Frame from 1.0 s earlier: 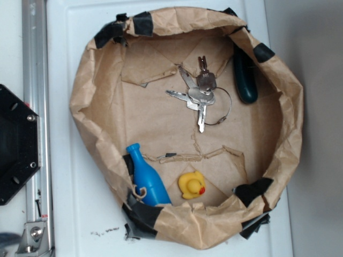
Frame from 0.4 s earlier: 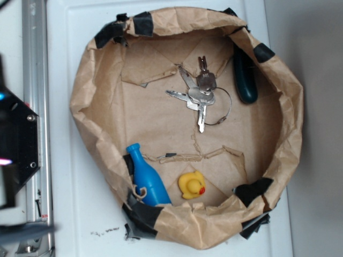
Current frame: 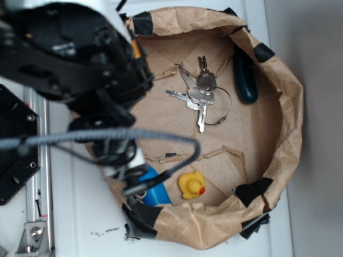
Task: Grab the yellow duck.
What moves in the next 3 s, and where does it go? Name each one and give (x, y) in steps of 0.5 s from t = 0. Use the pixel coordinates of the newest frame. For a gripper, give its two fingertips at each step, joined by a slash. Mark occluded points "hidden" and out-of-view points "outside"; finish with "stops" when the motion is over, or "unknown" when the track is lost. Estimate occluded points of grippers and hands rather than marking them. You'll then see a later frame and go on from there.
yellow rubber duck: (192, 185) (192, 185) (192, 187) (187, 187) hidden (170, 162) hidden
robot's right gripper: (108, 87)/(123, 151) (165, 120)/(191, 165) (187, 148)/(207, 192) (190, 173)/(205, 220) (182, 183)/(187, 224) (180, 142)/(185, 177) (181, 84)/(186, 128)

